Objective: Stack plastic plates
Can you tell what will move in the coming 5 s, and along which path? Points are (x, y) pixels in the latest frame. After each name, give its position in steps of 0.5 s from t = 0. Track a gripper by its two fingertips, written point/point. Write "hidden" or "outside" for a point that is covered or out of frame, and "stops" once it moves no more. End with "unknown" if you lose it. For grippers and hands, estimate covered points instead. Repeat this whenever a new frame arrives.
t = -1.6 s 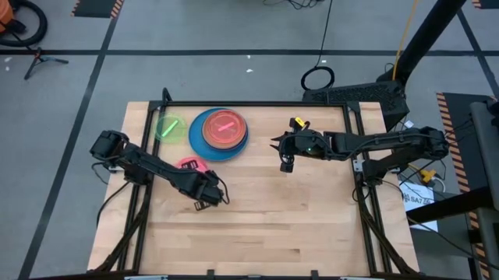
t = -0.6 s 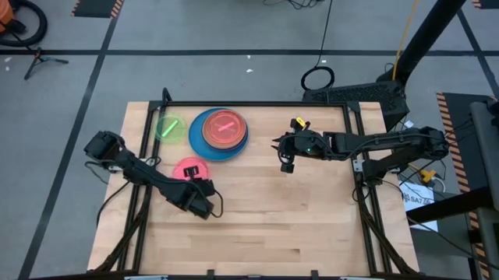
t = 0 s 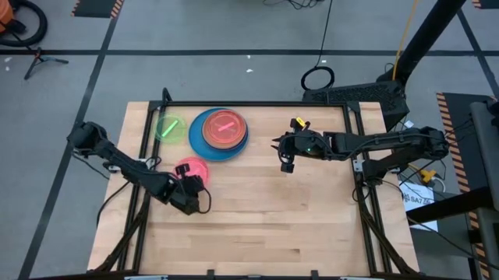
translucent pink plate: (190, 171) (190, 171) (190, 171) (190, 171) (190, 171) (190, 171) (190, 170) (195, 172) (202, 165) (215, 142) (224, 127)
robot's left gripper: (201, 184)/(202, 188) (199, 181)/(202, 191) (202, 182)/(205, 194) (199, 183)/(202, 191) (200, 184)/(201, 189) (200, 184)/(201, 188) (201, 185)/(201, 185) (202, 185)/(202, 185) (208, 184)/(208, 184) (220, 161)/(220, 161) (224, 140)/(224, 141)

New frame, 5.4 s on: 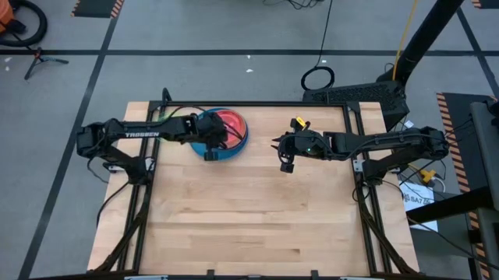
robot's left gripper: (223, 136)/(223, 140) (191, 109)/(193, 112) (173, 109)/(176, 111) (176, 113)/(179, 116) (175, 136)/(177, 139) (180, 139)/(182, 142) (177, 143)/(178, 143) (176, 142)/(179, 147) (175, 135)/(178, 140) (174, 138)/(177, 143) (173, 141)/(176, 147)

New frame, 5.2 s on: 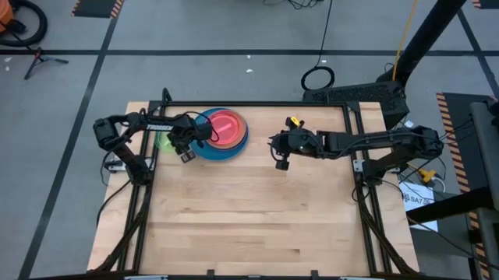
translucent green plate: (171, 138) (171, 143) (171, 143) (171, 144) (172, 144) (175, 142) (175, 142) (174, 142) (174, 139) (180, 133) (211, 129)
robot's left gripper: (174, 142)/(177, 148) (177, 149)/(180, 155) (171, 147)/(174, 154) (178, 137)/(181, 143) (178, 154)/(181, 160) (179, 158)/(182, 164) (179, 155)/(183, 160) (177, 156)/(180, 159) (180, 152)/(181, 152) (183, 143)/(183, 143) (216, 140)/(216, 140)

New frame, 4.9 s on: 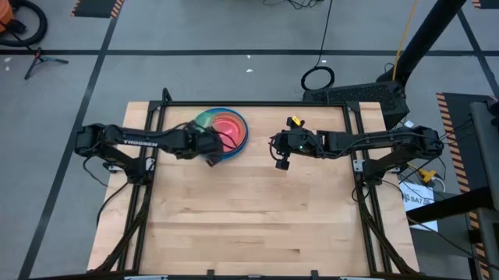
translucent green plate: (208, 128) (222, 131) stops
robot's left gripper: (208, 138)/(208, 139) (220, 140)/(220, 141) (220, 139)/(221, 141) (230, 153)/(230, 155) (209, 147)/(209, 149) (191, 143)/(192, 146) (193, 166)/(193, 169) (188, 188)/(187, 191) stops
robot's right gripper: (268, 142)/(269, 138) (269, 142)/(270, 138) (269, 142)/(270, 138) (268, 150)/(269, 146) (294, 149)/(294, 147) (312, 154)/(312, 152) (313, 158)/(313, 156) (311, 154)/(312, 153) stops

